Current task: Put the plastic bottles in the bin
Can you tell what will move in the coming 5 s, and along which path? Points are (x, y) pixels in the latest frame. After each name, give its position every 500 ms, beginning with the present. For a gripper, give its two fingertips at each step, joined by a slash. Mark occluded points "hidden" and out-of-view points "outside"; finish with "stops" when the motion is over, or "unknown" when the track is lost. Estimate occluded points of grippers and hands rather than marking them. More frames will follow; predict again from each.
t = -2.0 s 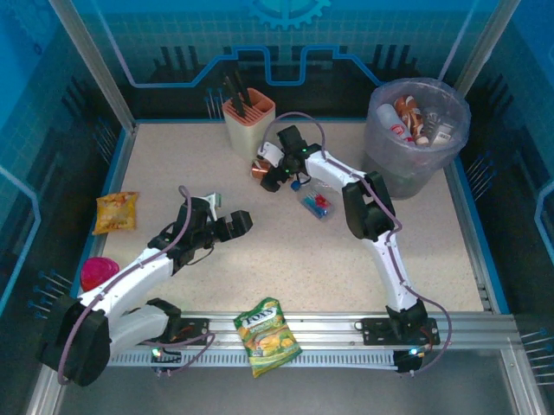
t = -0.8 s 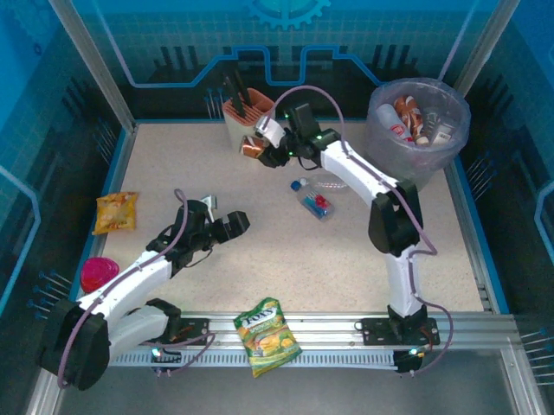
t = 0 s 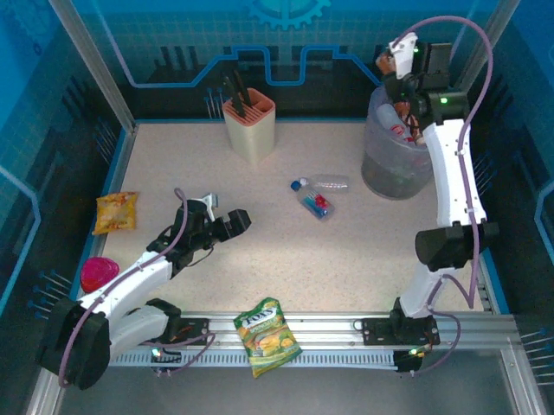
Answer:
brown labelled plastic bottle: (407, 76) hidden hidden hidden (437, 103) (437, 103) (437, 103) (437, 103) (437, 103) hidden hidden
blue-capped bottle with colourful label: (313, 200) (313, 200) (313, 200) (313, 200) (313, 200) (313, 200) (313, 200) (312, 192) (329, 146) (399, 85) (396, 102)
robot's right gripper: (391, 80)/(408, 73) (413, 102)/(429, 93) (408, 102)/(436, 89) (400, 94)/(431, 82) (337, 145)/(358, 128) (317, 199)/(332, 184) (307, 211)/(321, 197) (308, 208)/(319, 197) (314, 154)/(327, 144) (396, 86)/(417, 85) (390, 96)/(408, 102)

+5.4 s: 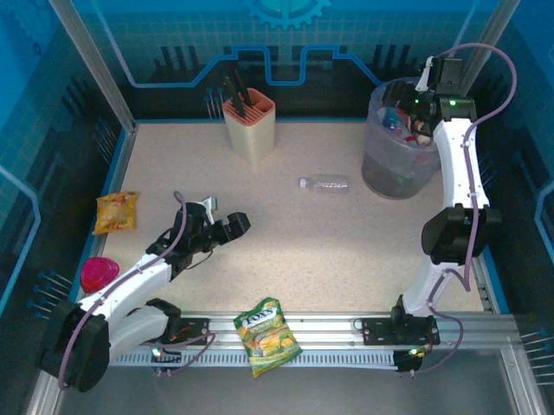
clear bottle with white cap: (325, 183) (325, 183) (325, 183) (325, 183) (325, 183) (325, 183) (325, 184) (325, 175) (335, 133) (408, 101) (421, 116)
robot's right gripper: (389, 96)/(414, 106) (393, 95)/(411, 99) (389, 99)/(406, 102) (348, 111)/(372, 98) (326, 159)/(340, 132) (319, 183)/(326, 157) (318, 194)/(323, 170) (319, 189)/(323, 175) (320, 135)/(330, 120) (413, 86)/(430, 83) (403, 113)/(428, 110)

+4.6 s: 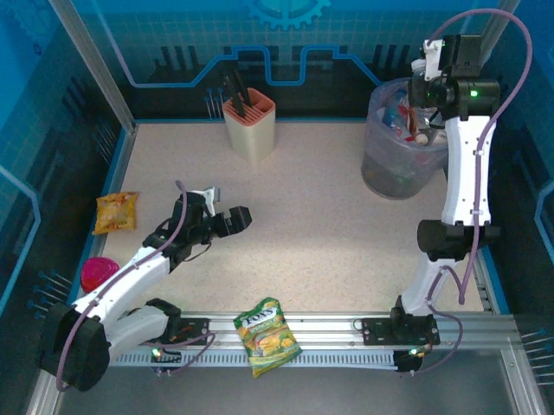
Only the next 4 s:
clear bottle with white cap: (425, 98) (420, 121) (419, 126) (418, 127) hidden (416, 129) stops
robot's left gripper: (226, 221)/(249, 215) (225, 223)/(248, 216) (225, 224)/(249, 217) (225, 224)/(249, 218) (203, 205)/(232, 203) (181, 210)/(212, 208) (179, 203)/(209, 202) (181, 192)/(210, 192) (183, 190)/(211, 190)
robot's right gripper: (415, 91)/(433, 88) (402, 114)/(431, 110) (402, 115)/(422, 112) (405, 103)/(428, 101) (349, 152)/(382, 136) (343, 212)/(372, 198) (353, 214)/(382, 207) (356, 197)/(384, 191) (358, 197)/(387, 193)

